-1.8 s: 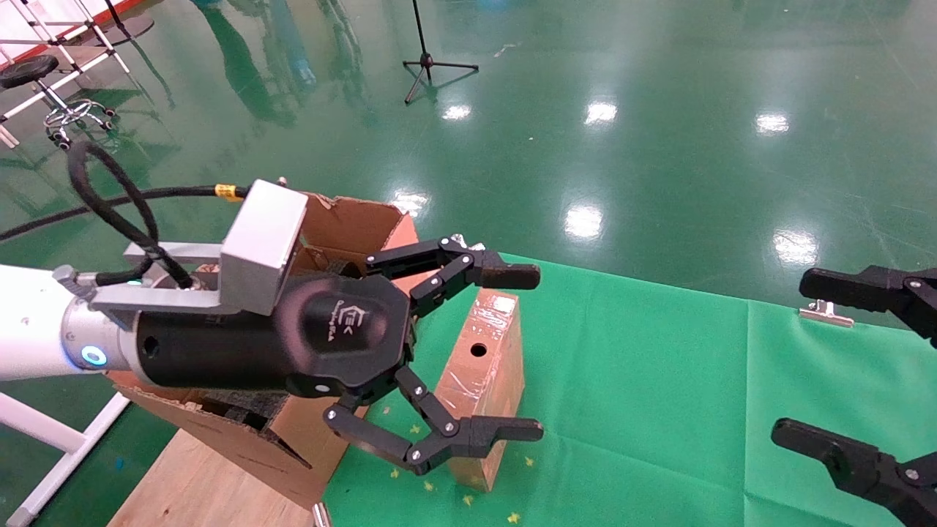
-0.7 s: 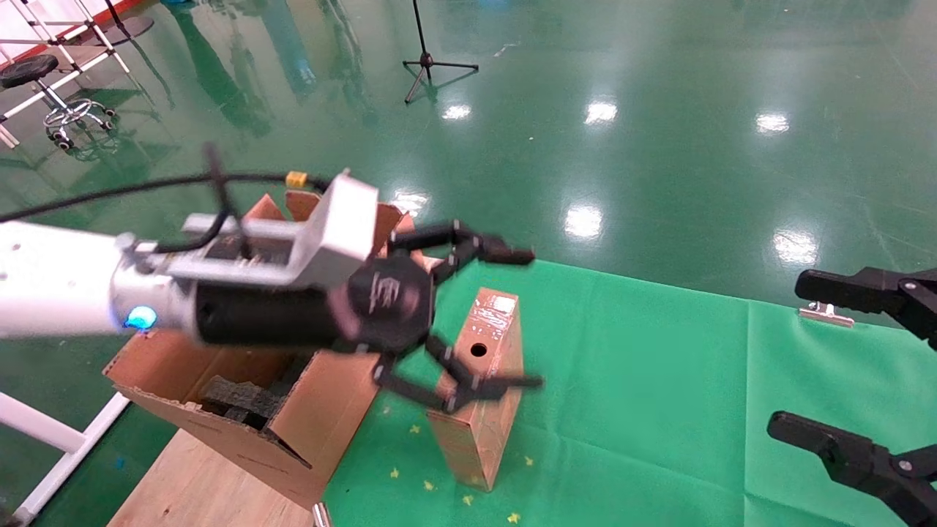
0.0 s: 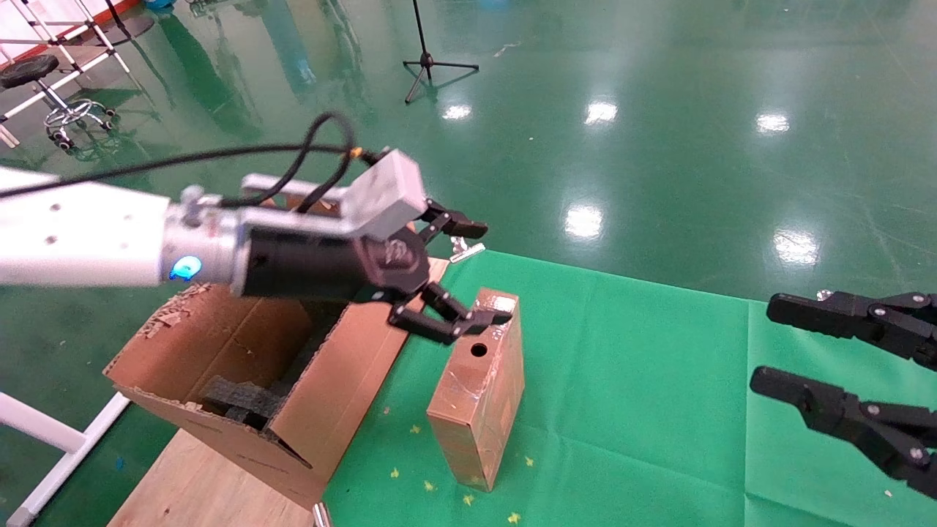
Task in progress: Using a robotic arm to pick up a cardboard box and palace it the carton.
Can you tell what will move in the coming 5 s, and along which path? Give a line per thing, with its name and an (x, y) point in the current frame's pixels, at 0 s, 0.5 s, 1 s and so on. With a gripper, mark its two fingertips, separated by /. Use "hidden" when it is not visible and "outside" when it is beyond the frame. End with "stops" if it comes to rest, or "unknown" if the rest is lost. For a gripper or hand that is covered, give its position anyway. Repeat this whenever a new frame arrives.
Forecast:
small taped cardboard box: (477, 388) (477, 388) (477, 388) (477, 388) (476, 389) (475, 389) (474, 389) (473, 389) (463, 360) (397, 234) (243, 212)
robot's left gripper: (510, 306)/(491, 239) (533, 288)/(493, 247) (537, 340)/(496, 295) (524, 360)/(483, 312) (508, 352)/(467, 305) (510, 382)/(470, 334) (506, 383)/(467, 336) (506, 383)/(471, 340) (493, 329)/(474, 304) (369, 144)/(361, 133) (239, 203)/(233, 195)
robot's right gripper: (914, 426)/(928, 348) (907, 393)/(911, 371) (907, 385)/(909, 378) (907, 385)/(909, 378) (907, 385)/(909, 378) (907, 385)/(909, 378) (908, 386)/(909, 377) (908, 403)/(916, 363) (925, 446)/outside outside outside

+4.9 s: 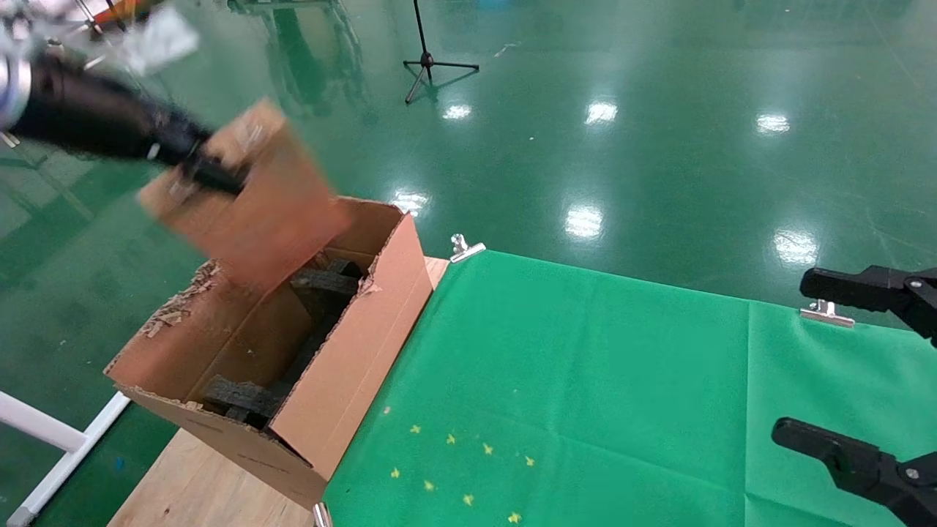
small taped cardboard box: (246, 198) (232, 269) (232, 309) (240, 327) (246, 338) (251, 342) (278, 362) (294, 375) stops
robot's left gripper: (254, 185)/(247, 175) (224, 241)/(216, 235) (232, 267)/(224, 262) (238, 301)/(231, 297) (249, 314)/(243, 310) (255, 318)/(247, 312) (262, 309)/(244, 297) (295, 223)/(263, 200) (304, 201)/(267, 169) (355, 224)/(322, 192) (435, 259)/(408, 220)

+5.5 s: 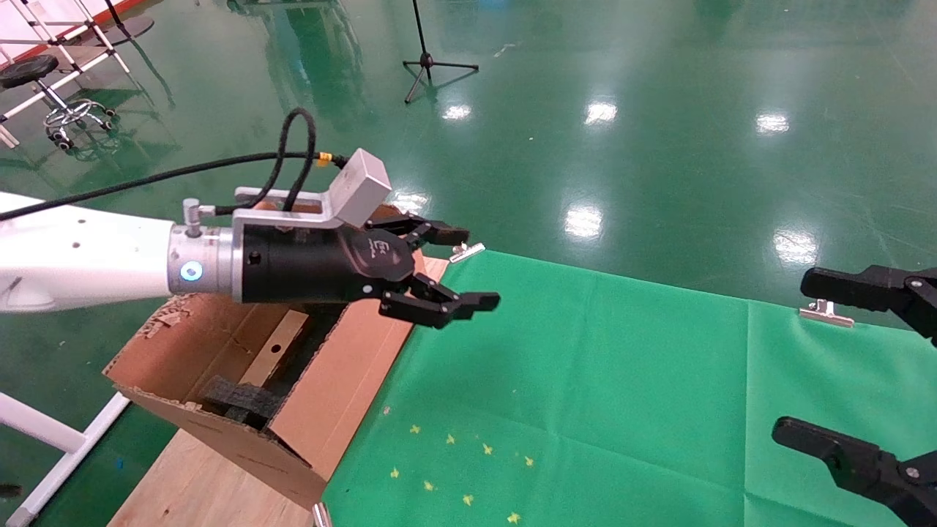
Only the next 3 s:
robot's left gripper: (498, 298)/(477, 241) (534, 373)/(526, 271) (532, 437)/(535, 298) (533, 424)/(534, 292) stops

